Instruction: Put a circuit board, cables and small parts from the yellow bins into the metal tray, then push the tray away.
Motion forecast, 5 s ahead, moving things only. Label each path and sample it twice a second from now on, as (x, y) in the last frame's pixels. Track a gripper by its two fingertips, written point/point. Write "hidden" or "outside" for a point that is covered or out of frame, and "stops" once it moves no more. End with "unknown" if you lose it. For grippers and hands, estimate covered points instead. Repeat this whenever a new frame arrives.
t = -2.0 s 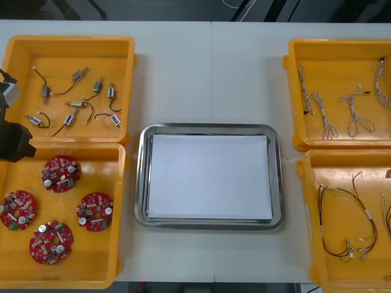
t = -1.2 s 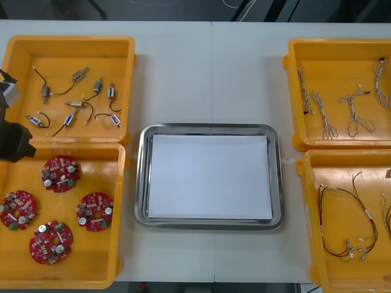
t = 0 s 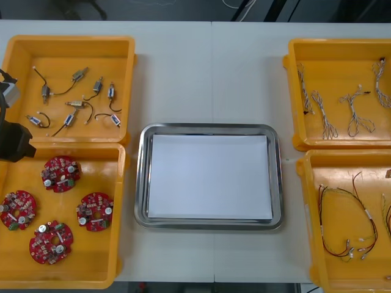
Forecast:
robot's left gripper: (32, 154)/(8, 151) (32, 154)/(8, 151) (32, 154)/(8, 151) (32, 154)/(8, 151) (32, 154)/(8, 151) (32, 154)/(8, 151) (33, 158)/(10, 155) (38, 177)/(16, 174) (36, 195)/(19, 183) (45, 209)/(30, 194) (55, 219)/(43, 203)
robot's right gripper: outside outside outside outside outside outside outside (382, 190)/outside (372, 203)/outside (358, 214)/(377, 210) (358, 218)/(376, 214)

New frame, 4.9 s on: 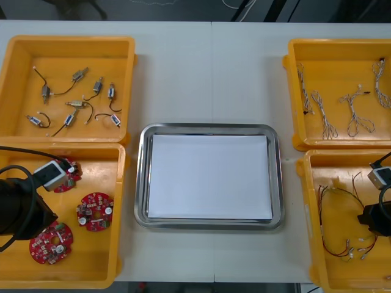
red round circuit board: (51, 242) (51, 242) (51, 242) (51, 242) (51, 242) (51, 241) (49, 242) (31, 230) (7, 216) (32, 204) (92, 194)
red, black and yellow cable: (360, 215) (360, 215) (360, 215) (365, 211) (378, 201) (390, 190) (390, 172) (364, 149) (339, 150) (335, 150) (330, 157)
robot's left gripper: (54, 217)/(41, 201) (60, 226)/(49, 209) (62, 231)/(51, 215) (67, 230)/(56, 214) (67, 231)/(58, 214) (64, 224)/(62, 221) (62, 224)/(60, 222) (43, 210)/(41, 207) (17, 196)/(15, 194) (43, 182)/(40, 179) (97, 175)/(94, 173)
robot's right gripper: (359, 219)/(377, 214) (357, 217)/(375, 212) (353, 214)/(371, 208) (362, 210)/(362, 210) (374, 204)/(375, 204) outside outside (365, 151)/(365, 150) (342, 148)/(342, 147) (339, 145)/(339, 145) (334, 155)/(334, 154)

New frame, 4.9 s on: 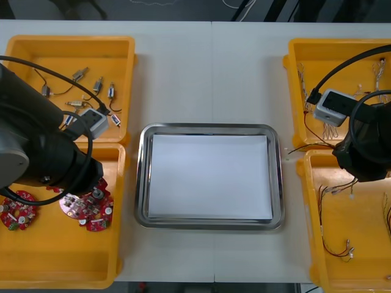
red round circuit board: (84, 195) (122, 191) (153, 186) (163, 190) (168, 196) stops
red, black and yellow cable: (331, 156) (326, 161) (326, 161) (326, 161) (327, 161) (328, 161) (325, 162) (293, 176) (259, 192) (238, 200) (230, 202)
robot's left gripper: (89, 175)/(86, 173) (126, 170)/(123, 168) (153, 167)/(150, 166) (165, 173)/(162, 172) (170, 179)/(167, 178) (179, 182)/(161, 176) (181, 179)/(163, 174) (165, 167)/(144, 162) (117, 130)/(94, 131) (68, 107)/(45, 114) (31, 109)/(8, 119)
robot's right gripper: (335, 152)/(335, 152) (329, 158)/(330, 157) (329, 157)/(330, 157) (329, 157)/(330, 157) (330, 158)/(331, 157) (331, 158)/(331, 157) (330, 158)/(330, 157) (294, 168)/(294, 167) (256, 181)/(256, 181) (240, 191)/(240, 191) (233, 196)/(233, 195)

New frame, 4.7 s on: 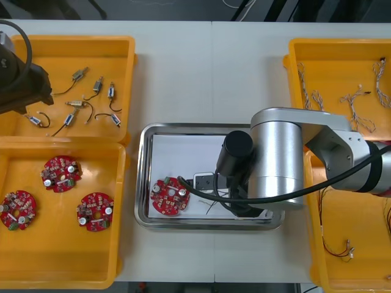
small metal solenoid with wire: (37, 120) (37, 120) (37, 120) (37, 120) (37, 120) (37, 120) (37, 120) (37, 120) (38, 121) (39, 121) (30, 110)
robot's left gripper: (50, 103)/(27, 112) (24, 109)/(2, 120) (18, 94)/outside (22, 90)/(5, 103) (36, 107)/(20, 118) (46, 109)/(30, 120) (46, 111)/(31, 122) (49, 117)/(33, 127) (44, 119)/(39, 123) (45, 118)/(40, 122) (29, 106)/(23, 109)
robot's right gripper: (237, 193)/(237, 192) (232, 196)/(232, 195) (230, 202)/(230, 182) (229, 198)/(229, 177) (251, 166)/(251, 143) (305, 132)/(314, 110) (359, 95)/(377, 78) outside outside (382, 79)/outside (355, 96)/(373, 92)

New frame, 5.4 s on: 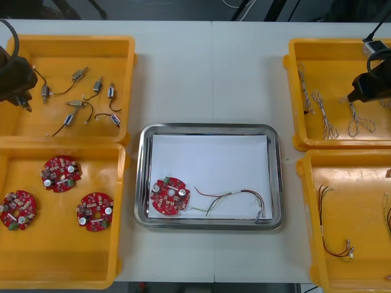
small metal solenoid with wire: (23, 101) (71, 110) (120, 126) (153, 142) (160, 152) (161, 155) stops
white twisted cable: (357, 113) (357, 113) (357, 113) (357, 113) (357, 113) (361, 113) (364, 114) (381, 104) (382, 101) (349, 111) (299, 124)
robot's left gripper: (27, 101)/(21, 104) (78, 107)/(71, 109) (138, 120)/(131, 121) (163, 141)/(156, 141) (167, 152)/(161, 152) (173, 153)/(162, 153) (179, 152)/(160, 154) (174, 142)/(153, 144) (133, 118)/(111, 121) (97, 106)/(76, 108) (75, 104)/(56, 101)
robot's right gripper: (349, 101)/(366, 97) (342, 106)/(359, 102) (342, 114)/(358, 110) (338, 115)/(354, 112) (338, 114)/(354, 111) (346, 113)/(346, 113) (358, 113)/(358, 113) (386, 105)/(386, 105) (385, 107)/(385, 107) (350, 108)/(350, 108) (297, 130)/(297, 130)

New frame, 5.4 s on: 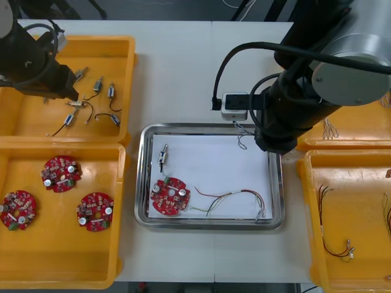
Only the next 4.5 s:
white twisted cable: (259, 135) (247, 155) (246, 157) (243, 161) stops
small metal solenoid with wire: (67, 121) (67, 121) (67, 121) (67, 121) (68, 122) (69, 122) (70, 121) (76, 117) (82, 114) (96, 110)
robot's left gripper: (77, 99)/(58, 98) (79, 115)/(62, 114) (79, 118)/(61, 115) (82, 121)/(64, 118) (82, 123)/(65, 121) (77, 124)/(71, 123) (75, 126)/(69, 125) (66, 122)/(60, 121) (62, 120)/(55, 118) (106, 105)/(99, 104)
robot's right gripper: (258, 137)/(258, 137) (241, 155)/(241, 155) (238, 158)/(238, 157) (235, 164)/(234, 156) (235, 170)/(234, 151) (249, 167)/(248, 148) (273, 157)/(278, 136) (309, 146)/(325, 129) (373, 143)/outside outside

